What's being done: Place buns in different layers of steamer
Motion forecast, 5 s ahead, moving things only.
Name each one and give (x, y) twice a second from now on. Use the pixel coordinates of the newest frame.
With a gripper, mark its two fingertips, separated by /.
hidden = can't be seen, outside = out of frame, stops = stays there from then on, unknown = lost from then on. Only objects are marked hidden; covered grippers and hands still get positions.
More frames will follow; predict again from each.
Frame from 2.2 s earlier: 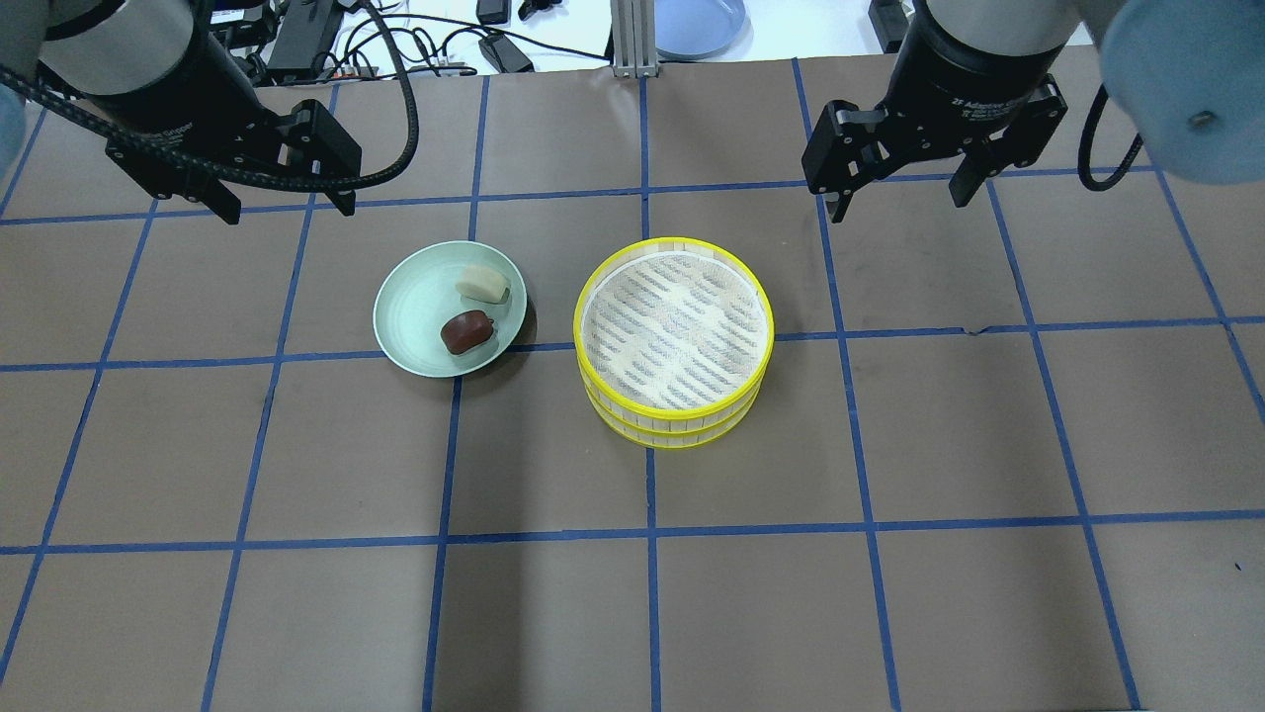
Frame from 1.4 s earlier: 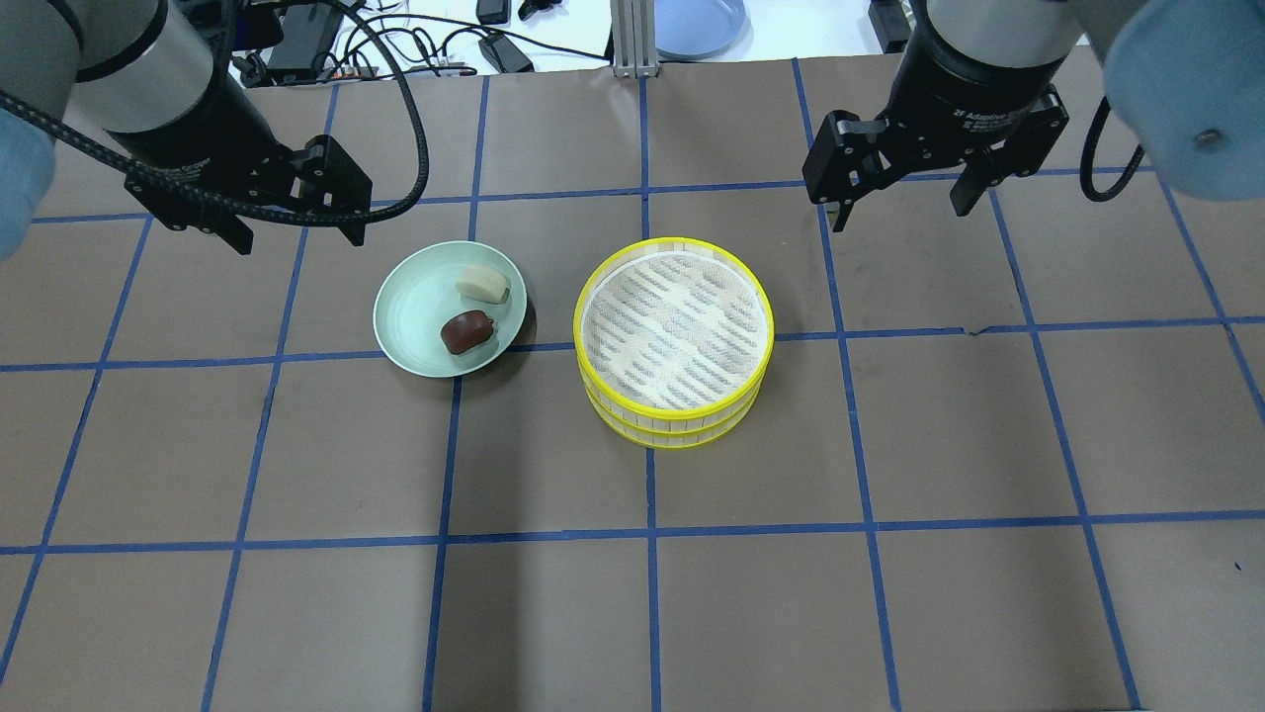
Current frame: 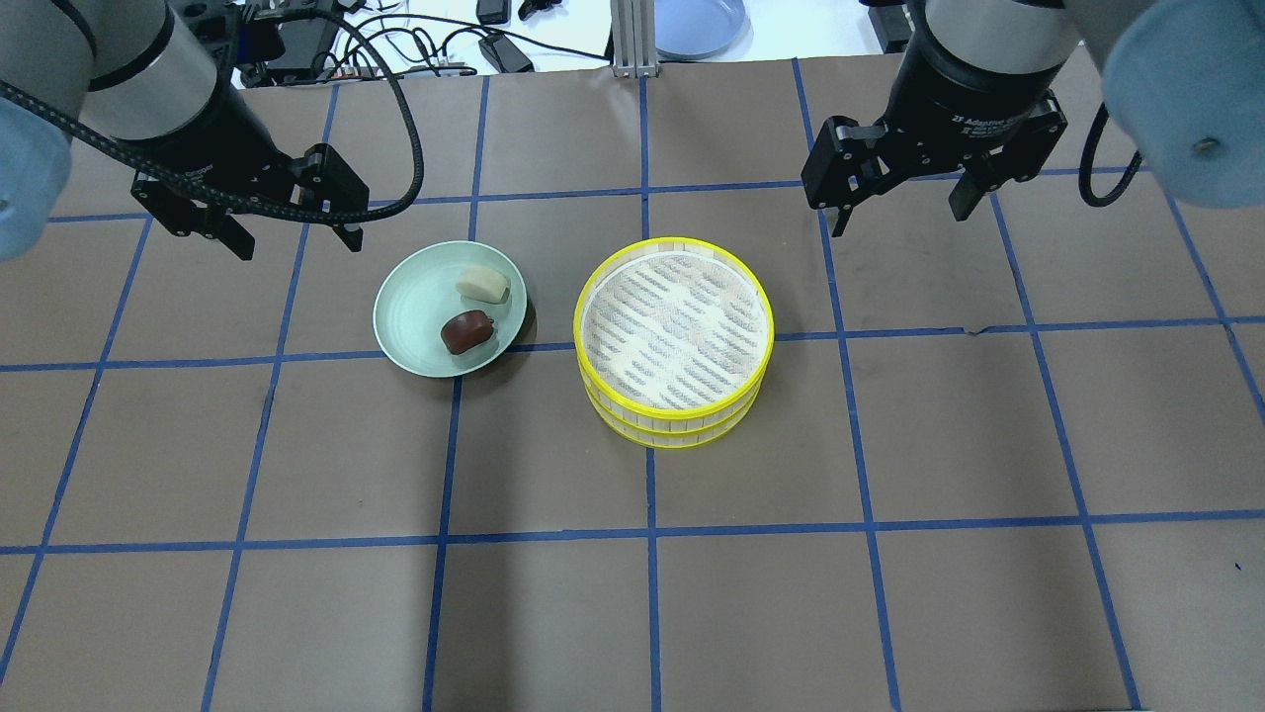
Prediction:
yellow-rimmed steamer tray: (674, 330) (674, 330) (674, 330) (675, 330) (683, 328) (691, 325) (746, 299) (825, 261) (921, 258) (971, 265) (976, 267)
white bun: (482, 285) (482, 285) (482, 285) (482, 285) (482, 285) (482, 285) (515, 276) (565, 261) (638, 293) (703, 327) (747, 342)
robot's left gripper: (258, 253)/(357, 244) (283, 235)/(374, 230) (339, 216)/(415, 220) (406, 235)/(467, 238) (442, 268)/(499, 269) (456, 288)/(497, 288) (467, 259)/(477, 258) (536, 255)/(546, 251) (639, 301)/(647, 298) (667, 341)/(695, 331) (583, 315)/(653, 297)
robot's right gripper: (837, 225)/(948, 212) (829, 271)/(936, 259) (786, 319)/(871, 310) (767, 332)/(843, 325) (759, 330)/(818, 326) (780, 323)/(791, 322) (816, 258)/(823, 258) (950, 220)/(960, 219) (1062, 237)/(1071, 236) (1109, 242)/(1119, 241) (1108, 243)/(1118, 242)

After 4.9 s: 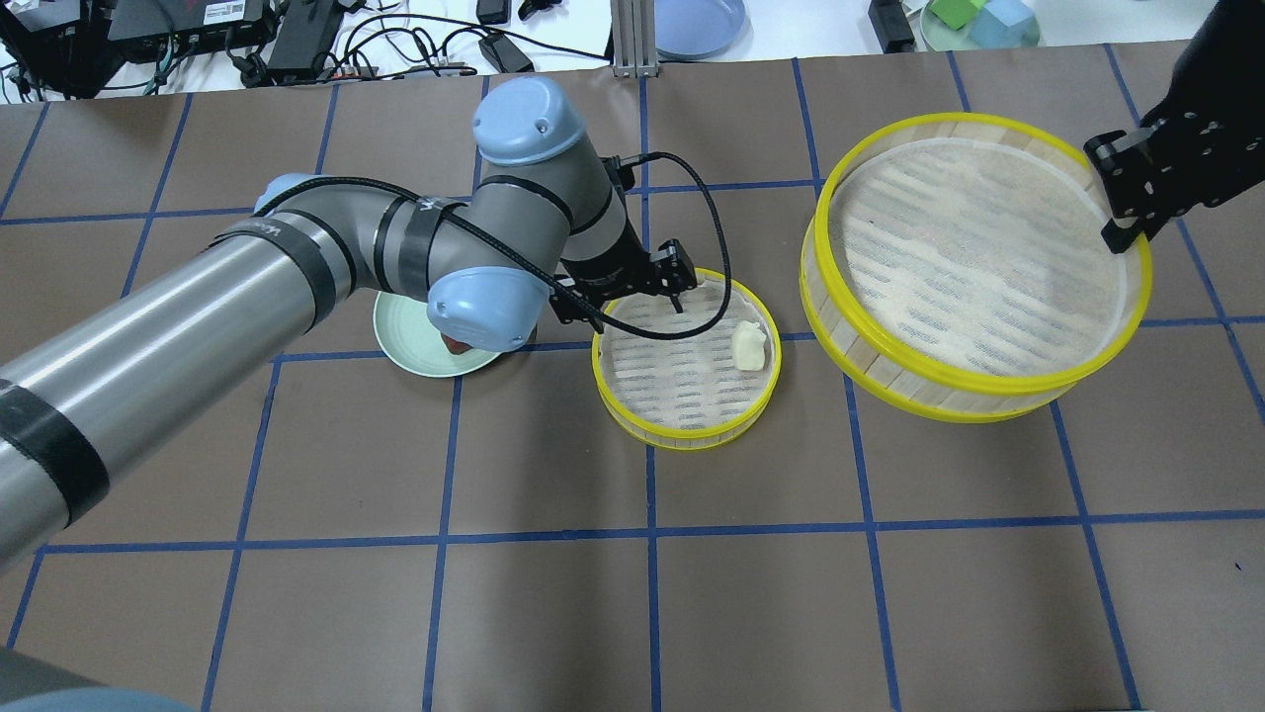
yellow-rimmed steamer tray: (976, 267) (974, 267) (974, 272) (972, 286) (971, 290) (971, 294) (971, 297) (966, 300) (931, 307) (836, 315) (740, 322)
brown bun: (467, 330) (467, 330) (467, 330) (466, 330) (464, 331) (463, 332) (448, 324) (416, 292) (430, 255) (505, 268) (579, 281)
robot's left gripper: (606, 326)/(676, 307) (471, 274)/(541, 265) (401, 293)/(470, 284) (414, 336)/(481, 313) (429, 342)/(492, 317) (442, 345)/(488, 328) (445, 331)/(461, 325) (409, 296)/(424, 290) (429, 252)/(440, 247) (507, 241)/(519, 235) (575, 276)/(587, 268)
robot's right gripper: (1109, 243)/(1119, 242) (1106, 242)/(1116, 241) (1105, 246)/(1115, 245) (1105, 260)/(1114, 259) (1105, 264)/(1115, 263) (1102, 267)/(1112, 266) (1102, 268)/(1111, 267) (1102, 273)/(1112, 272) (1050, 277)/(1059, 276) (876, 281)/(884, 280) (801, 300)/(808, 298)

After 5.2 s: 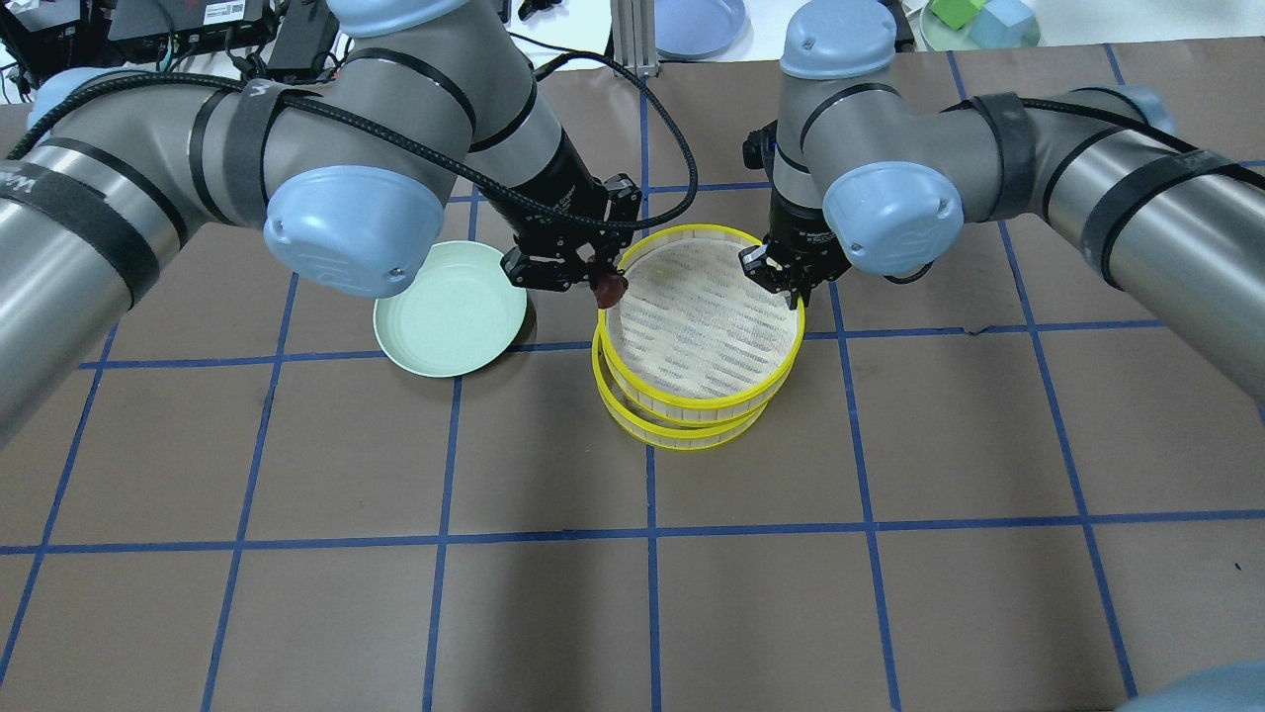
brown bun: (609, 287) (627, 288) (630, 308) (648, 327) (694, 333) (729, 338) stops
robot's left gripper: (603, 288)/(614, 280) (628, 287)/(638, 279) (626, 299)/(652, 280) (599, 304)/(666, 253) (526, 277)/(601, 237) (374, 230)/(465, 209) (256, 215)/(360, 216) (223, 219)/(332, 222) (229, 246)/(337, 249) stops
robot's right gripper: (793, 301)/(799, 300) (783, 309)/(790, 307) (774, 312)/(781, 310) (757, 297)/(811, 284) (806, 249)/(901, 229) (844, 250)/(955, 229) stops

